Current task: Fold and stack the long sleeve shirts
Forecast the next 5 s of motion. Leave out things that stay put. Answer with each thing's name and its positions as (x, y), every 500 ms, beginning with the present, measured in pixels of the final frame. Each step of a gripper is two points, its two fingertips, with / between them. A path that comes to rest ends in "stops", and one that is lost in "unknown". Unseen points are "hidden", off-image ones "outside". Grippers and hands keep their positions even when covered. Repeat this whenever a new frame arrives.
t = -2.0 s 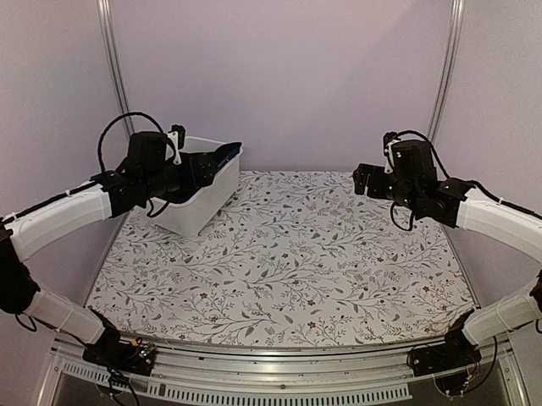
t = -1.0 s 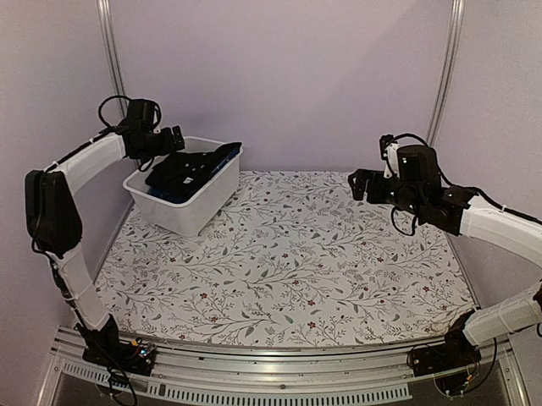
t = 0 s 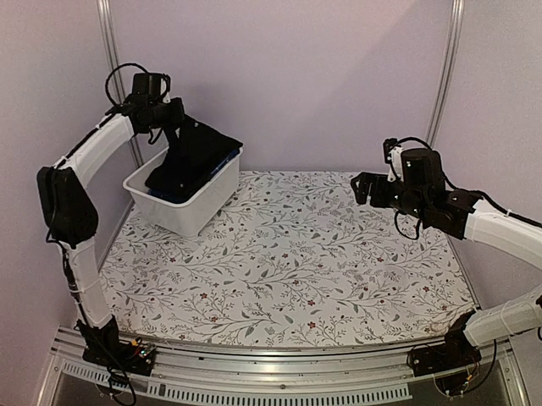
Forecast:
black long sleeve shirt: (191, 158) (271, 150) (321, 224) (338, 275) (337, 275) (337, 275) (345, 279) (353, 283) (352, 262) (356, 248) (362, 238)
white plastic bin: (185, 186) (185, 186) (185, 186) (185, 186) (168, 181) stops
blue plaid shirt: (185, 178) (185, 178) (185, 178) (185, 178) (170, 172) stops
robot's left gripper: (181, 113)/(181, 113) (253, 16)/(254, 16) (296, 111)/(296, 111) (246, 189)/(272, 185) (214, 194)/(237, 187) (229, 195)/(253, 191) (223, 189)/(247, 186) (226, 188)/(249, 187) (244, 188)/(261, 196) (279, 194)/(291, 205) (300, 214)/(310, 233)
robot's right gripper: (352, 182)/(384, 184) (352, 171)/(385, 173) (356, 174)/(390, 174) (342, 204)/(373, 201) (302, 268)/(332, 251) (264, 276)/(286, 262) (270, 281)/(282, 275) (309, 246)/(309, 246) (355, 163)/(356, 163) (369, 140)/(370, 140) (380, 130)/(381, 130)

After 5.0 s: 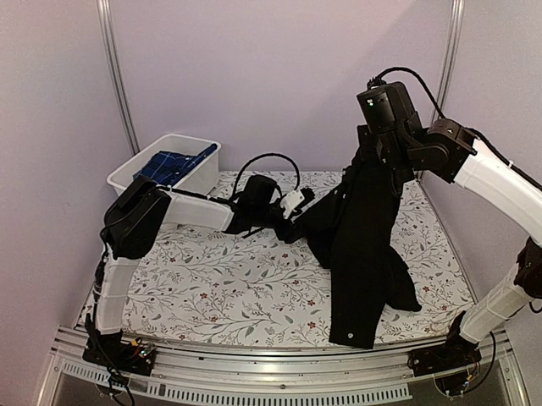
black long sleeve shirt: (362, 238) (363, 238) (363, 228) (353, 198) (331, 165) (315, 214) (317, 263) stops
robot's left gripper: (300, 213)/(310, 231) (298, 217)/(308, 238) (300, 208)/(300, 208) (268, 104)/(268, 104) (237, 38)/(237, 38) (249, 119)/(249, 119) (237, 168)/(255, 164) (214, 232)/(232, 228) (197, 263)/(213, 258) (203, 275)/(217, 273) (216, 251)/(216, 251)
robot's right gripper: (379, 130)/(380, 130) (381, 130)/(381, 130) (388, 125)/(389, 125) (430, 101)/(430, 101) (466, 62)/(467, 62) (380, 135)/(381, 134) (370, 187)/(391, 188) (339, 221)/(357, 221) (328, 233)/(345, 233) (294, 240)/(312, 236) (246, 246)/(265, 237)

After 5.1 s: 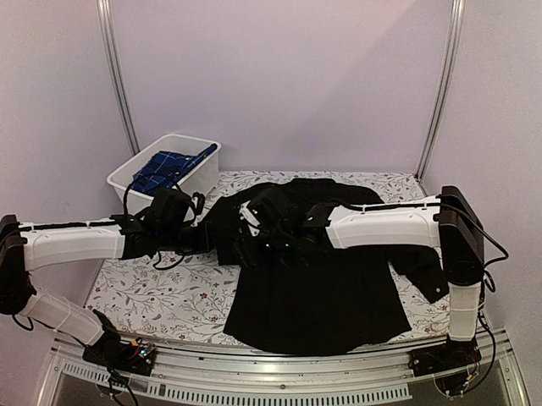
robot's left gripper: (220, 241)/(220, 241) (225, 237)/(225, 237) (226, 236)/(226, 236) (225, 232)/(225, 232) (226, 222)/(231, 219) (213, 206)/(227, 199) (216, 229)/(229, 224) (230, 220)/(244, 214) (241, 201)/(255, 194) (251, 195)/(251, 195) (259, 169)/(259, 169)
robot's right gripper: (236, 251)/(255, 240) (225, 254)/(252, 236) (218, 262)/(246, 240) (233, 238)/(237, 235) (237, 228)/(237, 227) (273, 194)/(273, 194) (354, 180)/(355, 180) (350, 190)/(350, 190) (338, 202)/(339, 202) (332, 207)/(332, 207) (343, 197)/(344, 197)

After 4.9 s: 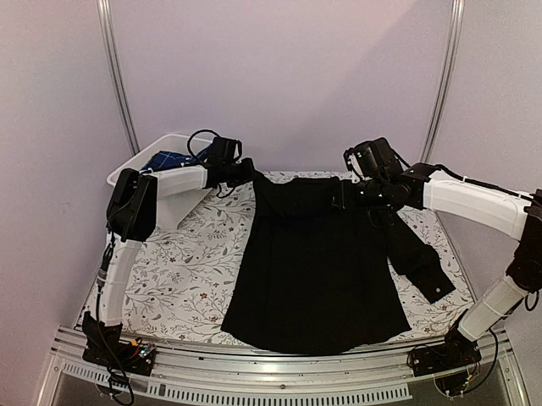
black long sleeve shirt: (327, 265) (327, 265) (327, 265) (327, 265) (327, 265) (327, 265) (322, 264) (314, 263) stops
robot's left gripper: (255, 174)/(255, 174) (289, 180)/(299, 177) (265, 180)/(277, 176) (234, 261)/(251, 260) (223, 302)/(236, 304) (226, 310)/(232, 311) (212, 302)/(212, 302) (211, 283)/(213, 283) (191, 310)/(202, 310) (196, 305)/(204, 305) (205, 304)/(205, 304)
robot's right gripper: (340, 198)/(340, 198) (372, 215)/(373, 215) (401, 208)/(401, 208) (394, 205)/(394, 205) (375, 221)/(375, 221) (357, 238)/(358, 238) (330, 242)/(331, 242) (323, 204)/(323, 204) (321, 165)/(322, 165) (322, 177)/(322, 177) (321, 159)/(322, 159)

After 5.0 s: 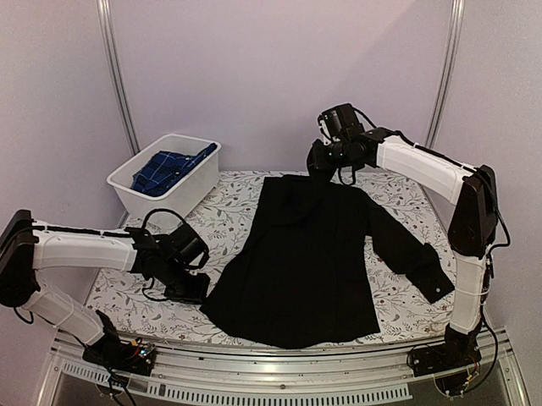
robot's left gripper: (205, 302)/(205, 302) (206, 289)/(217, 291) (196, 308)/(211, 310) (209, 308)/(209, 308) (213, 287)/(213, 287) (244, 281)/(244, 281) (262, 300)/(262, 300) (262, 312)/(271, 318) (251, 266)/(262, 265) (257, 262)/(267, 258) (266, 273)/(277, 270)
robot's right gripper: (321, 158)/(322, 158) (325, 141)/(325, 141) (324, 143)/(325, 143) (325, 145)/(326, 145) (329, 139)/(330, 139) (346, 113)/(346, 112) (350, 122)/(351, 122) (346, 167)/(346, 167) (307, 225)/(309, 225) (294, 259)/(315, 255) (313, 247)/(335, 243)

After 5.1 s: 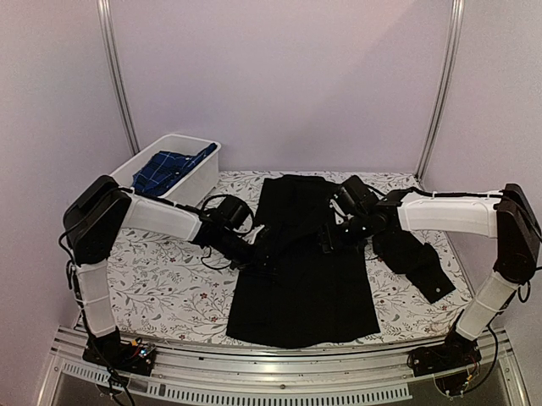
robot's left gripper: (268, 274)/(279, 272) (280, 262)/(280, 262) (289, 222)/(289, 222) (259, 271)/(272, 282) (256, 269)/(269, 270) (253, 288)/(264, 287) (254, 280)/(264, 273) (236, 260)/(239, 245) (235, 262)/(235, 245) (248, 263)/(246, 249) (249, 259)/(249, 259)
robot's right gripper: (318, 244)/(340, 241) (330, 197)/(352, 200) (325, 191)/(346, 192) (324, 205)/(345, 205) (300, 258)/(329, 253) (290, 271)/(316, 275) (291, 267)/(292, 267) (267, 242)/(267, 242) (267, 242)/(267, 242) (266, 242)/(266, 242) (267, 247)/(271, 254)

